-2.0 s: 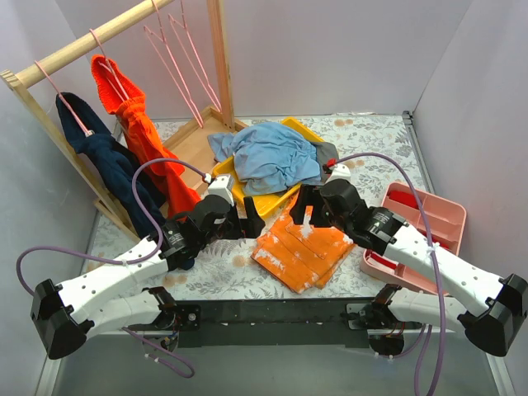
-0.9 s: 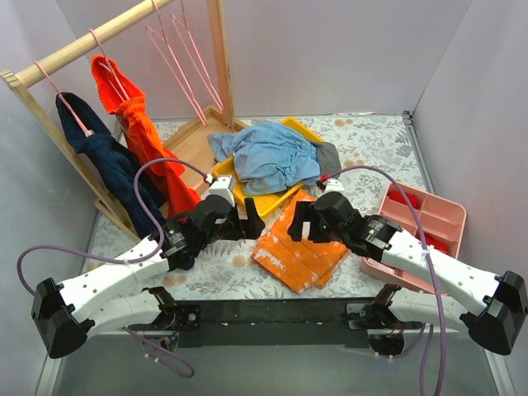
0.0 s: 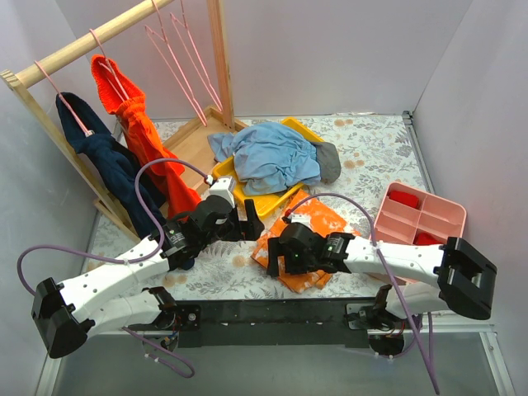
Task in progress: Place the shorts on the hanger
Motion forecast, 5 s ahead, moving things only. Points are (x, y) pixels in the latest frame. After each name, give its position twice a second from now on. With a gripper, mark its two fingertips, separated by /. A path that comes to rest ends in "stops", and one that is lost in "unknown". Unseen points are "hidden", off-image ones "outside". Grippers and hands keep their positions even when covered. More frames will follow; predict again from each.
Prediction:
light blue shorts: (269, 156) (269, 156) (271, 152) (275, 148) (276, 147) stops
folded orange and white shorts: (304, 243) (309, 239) (320, 224) (334, 210) (340, 204) (343, 201) (343, 200) (346, 197) (352, 191) (360, 183) (360, 181)
yellow plastic tray: (271, 167) (271, 167) (274, 161) (278, 157) (280, 154) (281, 153) (281, 153) stops
gray shorts: (292, 160) (292, 160) (294, 151) (295, 144) (295, 142) stops
robot's right gripper: (268, 271)/(294, 268) (290, 244)/(315, 248) (305, 221)/(328, 231) (320, 203)/(342, 217) (329, 193)/(348, 210) (332, 186)/(351, 203) (329, 177)/(350, 192) (297, 223)/(322, 231) (313, 203)/(335, 216) (320, 188)/(343, 199) (301, 161)/(324, 168)

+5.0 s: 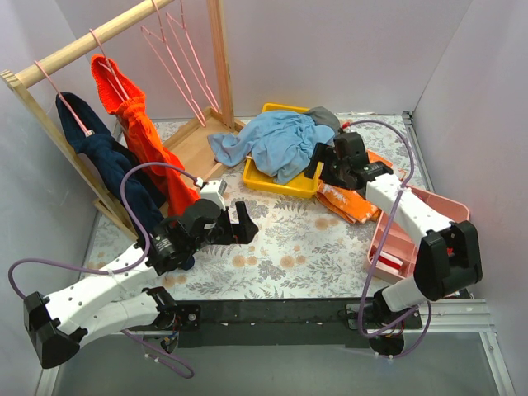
light blue shorts: (276, 144) (276, 144) (273, 144) (284, 149) (285, 162) (271, 185) (267, 186) (267, 184) (263, 186) (258, 190) (252, 194)
robot's left gripper: (229, 227)/(257, 228) (229, 223)/(258, 222) (228, 220)/(258, 219) (227, 214)/(256, 214) (226, 206)/(256, 207) (230, 211)/(259, 214) (256, 237)/(282, 244) (269, 230)/(289, 232) (259, 213)/(261, 213) (262, 199)/(264, 199) (251, 191)/(253, 191)
robot's right gripper: (306, 173)/(330, 180) (275, 141)/(295, 148) (283, 145)/(283, 145) (288, 97)/(288, 97) (296, 91)/(296, 91) (253, 136)/(266, 135) (314, 160)/(337, 161) (317, 203)/(337, 204) (305, 211)/(323, 211) (290, 209)/(309, 210) (272, 192)/(287, 194)

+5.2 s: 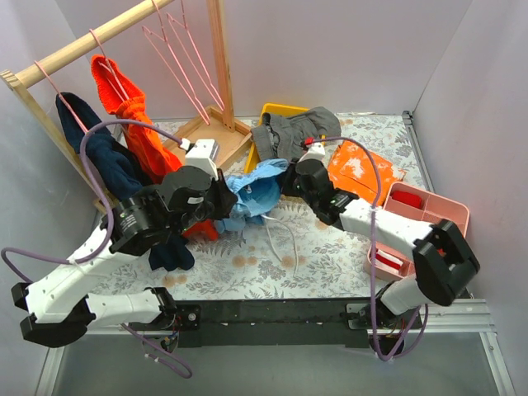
light blue shorts: (251, 195) (261, 187) (286, 210) (290, 225) stops
pink wire hanger: (172, 66) (172, 66) (172, 66) (172, 66) (173, 66) (177, 64) (178, 62) (172, 69) (167, 97) (192, 143) (243, 192)
robot's left gripper: (234, 197)/(236, 197) (208, 186)/(211, 186) (234, 207)/(236, 206) (238, 175)/(254, 176) (185, 92)/(204, 83) (181, 79)/(192, 73) (186, 72)/(188, 70) (174, 72)/(177, 71) (172, 120)/(175, 120) (181, 166)/(183, 167) (232, 219)/(234, 220)
robot's right gripper: (279, 177)/(279, 177) (311, 134)/(311, 134) (322, 174)/(322, 174) (304, 188)/(314, 188) (301, 189)/(310, 189) (300, 191)/(309, 190) (299, 190)/(307, 190) (298, 192)/(306, 191) (298, 192)/(307, 191) (312, 196)/(322, 195) (319, 212)/(329, 212)

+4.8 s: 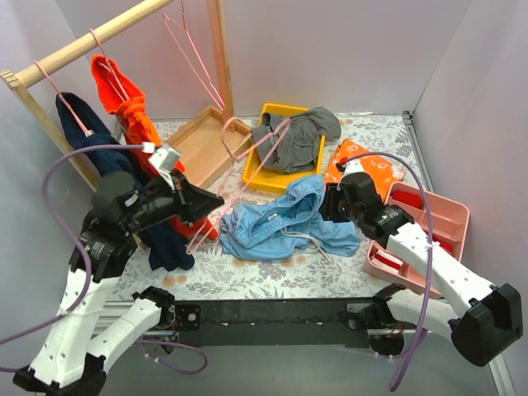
pink wire hanger: (239, 177) (251, 227) (252, 231) (257, 220) (260, 220) (265, 224) (270, 227) (276, 225) (285, 224) (292, 231) (297, 236)
robot's left gripper: (223, 198)/(224, 200) (236, 239)/(237, 240) (241, 239)/(243, 240) (252, 228)/(253, 229) (255, 229)/(256, 230) (257, 232)/(258, 233) (267, 236)/(268, 237) (271, 236)/(272, 238) (276, 235)/(277, 237) (257, 218)/(271, 224) (250, 236)/(266, 239)
robot's right gripper: (320, 209)/(329, 208) (314, 208)/(323, 208) (313, 199)/(313, 199) (295, 181)/(295, 181) (286, 191)/(291, 190) (308, 179)/(323, 183) (303, 185)/(315, 192) (311, 181)/(323, 189) (308, 196)/(308, 196) (314, 199)/(314, 199) (318, 198)/(318, 198)

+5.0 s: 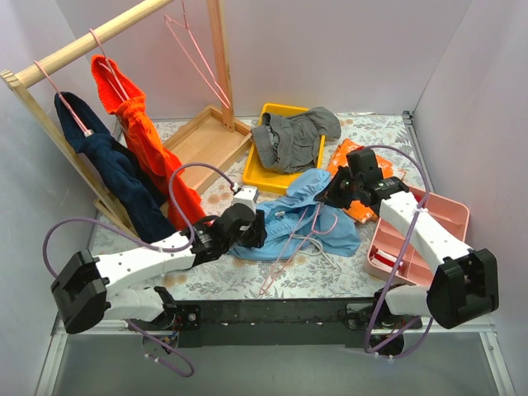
light blue shorts: (296, 221) (298, 220) (298, 220) (297, 220) (297, 218) (300, 210) (304, 207) (306, 205) (305, 206) (300, 210) (301, 211)
pink wire hanger: (297, 236) (295, 231) (295, 229) (295, 229) (294, 224) (290, 203) (294, 195) (296, 193) stops
robot's left gripper: (253, 231)/(266, 234) (249, 239)/(263, 242) (248, 234)/(256, 236) (254, 225)/(269, 228) (248, 228)/(250, 228) (245, 231)/(247, 231) (247, 231)/(249, 232) (248, 234)/(250, 234) (247, 227)/(250, 227) (270, 224)/(274, 225) (264, 191)/(276, 192)
robot's right gripper: (318, 199)/(318, 199) (318, 193)/(318, 193) (316, 191)/(317, 191) (317, 189)/(318, 189) (319, 183)/(319, 183) (317, 162)/(317, 162) (328, 155)/(328, 155) (332, 150)/(332, 150) (331, 149)/(331, 149) (326, 157)/(326, 158) (330, 160)/(330, 160)

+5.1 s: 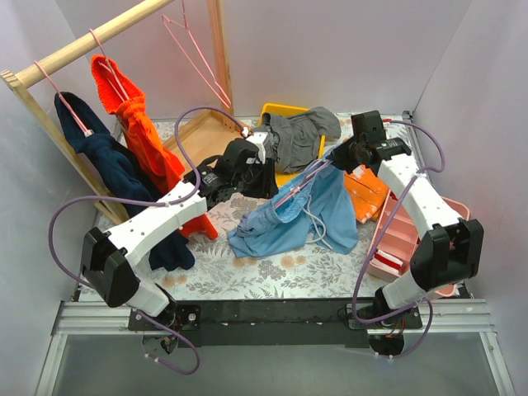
light blue shorts: (301, 211) (301, 211) (301, 210) (300, 208) (297, 204) (277, 196) (249, 203) (223, 209) (205, 204) (198, 182) (202, 159)
pink wire hanger: (295, 189) (292, 187) (293, 186) (289, 179) (282, 168) (259, 149) (231, 153) (200, 159) (179, 150) (173, 121) (176, 90)
robot's left gripper: (264, 189)/(277, 191) (245, 208)/(262, 214) (256, 208)/(273, 218) (270, 213)/(273, 215) (259, 208)/(263, 210) (234, 196)/(237, 198) (209, 205)/(213, 207) (181, 212)/(184, 213) (167, 204)/(171, 205) (183, 166)/(188, 165) (195, 137)/(200, 136)
robot's right gripper: (330, 160)/(330, 160) (327, 156)/(327, 156) (325, 156)/(325, 156) (320, 154)/(324, 159) (323, 132)/(341, 142) (325, 132)/(345, 141) (282, 166)/(298, 173) (244, 187)/(258, 190) (225, 182)/(239, 184) (220, 177)/(235, 178) (232, 186)/(249, 187)

